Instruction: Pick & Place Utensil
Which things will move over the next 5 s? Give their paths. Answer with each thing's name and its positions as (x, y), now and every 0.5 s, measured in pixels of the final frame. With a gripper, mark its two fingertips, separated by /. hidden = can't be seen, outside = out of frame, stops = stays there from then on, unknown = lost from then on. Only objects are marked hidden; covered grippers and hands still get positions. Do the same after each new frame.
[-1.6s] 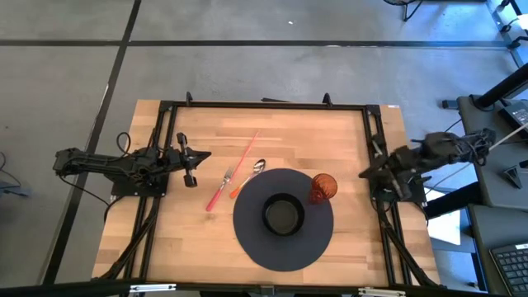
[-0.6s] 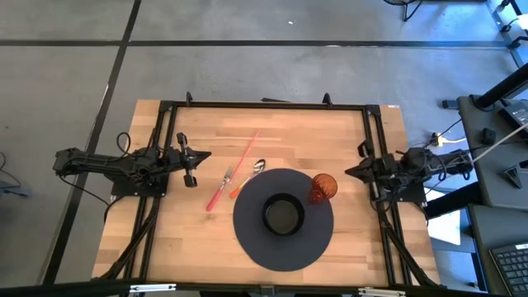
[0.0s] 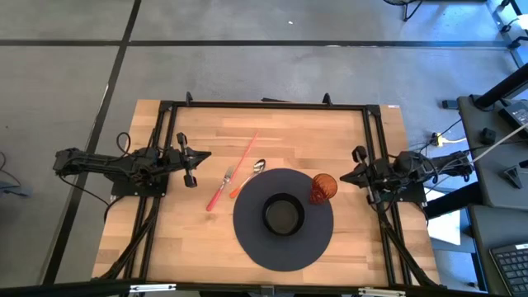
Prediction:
robot's left gripper: (212, 154)/(212, 154) (212, 154)/(212, 154) (213, 156)/(213, 156) (228, 156)/(228, 156) (251, 162)/(251, 162) (252, 173)/(254, 180) (250, 170)/(254, 178) (252, 172)/(256, 179) stops

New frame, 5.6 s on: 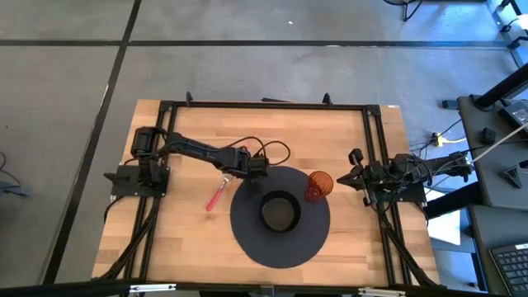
orange-handled spoon: (248, 176) hidden hidden (262, 183) (262, 188) (263, 190) (263, 189) (265, 185) stops
robot's left gripper: (254, 172)/(254, 172) (251, 171)/(251, 171) (260, 177)/(260, 177) (266, 186)/(266, 186) (266, 191)/(266, 191) (266, 193)/(266, 193) (266, 194)/(266, 194) (268, 194)/(265, 193) (267, 191)/(264, 191) (255, 182)/(253, 186) (260, 174)/(258, 182)

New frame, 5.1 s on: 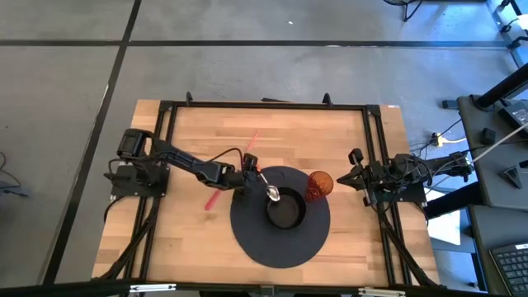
robot's left gripper: (260, 173)/(258, 181) (261, 167)/(260, 173) (261, 171)/(261, 173) (263, 169)/(262, 174) (264, 171)/(263, 176) (266, 170)/(265, 176) (267, 174)/(267, 174) (266, 173)/(266, 173) (263, 169)/(261, 176) (269, 166)/(266, 176) (274, 167)/(271, 177)

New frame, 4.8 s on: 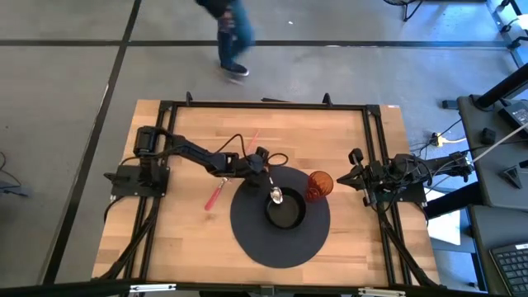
orange-handled spoon: (272, 184) (275, 180) (276, 172) (270, 179) (262, 199) (261, 205) (264, 198) (261, 197) (267, 202) (276, 208) (276, 208)
robot's left gripper: (273, 167)/(269, 177) (272, 169)/(271, 170) (270, 165)/(270, 165) (261, 168)/(261, 168) (248, 204)/(248, 204) (243, 209)/(243, 209) (253, 198)/(253, 198) (248, 198)/(248, 198) (249, 197)/(250, 199) (261, 194)/(261, 199) (263, 198)/(262, 199)

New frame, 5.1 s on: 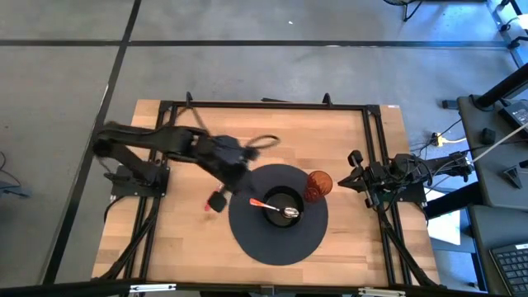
robot's left gripper: (257, 194)/(257, 194) (235, 152)/(235, 152) (232, 158)/(232, 158) (221, 158)/(221, 158) (222, 157)/(222, 157) (222, 154)/(222, 154) (224, 146)/(224, 146) (248, 151)/(249, 152) (247, 147)/(251, 156) stops

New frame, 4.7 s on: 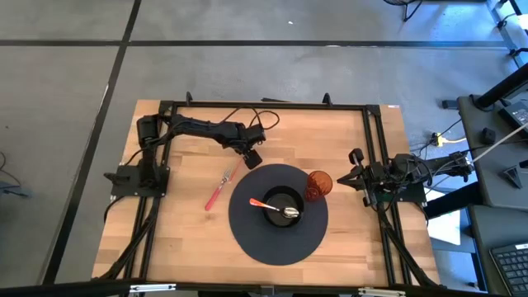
pink straw: (244, 156) (245, 156) (247, 151) (261, 143) (283, 157) (287, 182) (287, 195) (290, 203) (294, 206) stops
robot's left gripper: (246, 147)/(252, 155) (248, 150)/(251, 155) (255, 147)/(255, 147) (265, 136)/(265, 136) (291, 159)/(291, 159) (302, 183)/(302, 183) (299, 202)/(299, 202) (299, 214)/(299, 214) (300, 208)/(300, 208) stops
robot's right gripper: (338, 182)/(337, 181) (338, 182)/(338, 181) (338, 182)/(338, 181) (338, 182)/(338, 181) (339, 182)/(338, 181) (339, 189)/(337, 185) (329, 201)/(323, 189) (311, 211)/(306, 197) (315, 222)/(310, 208) (309, 222)/(305, 213) (306, 218)/(306, 217)

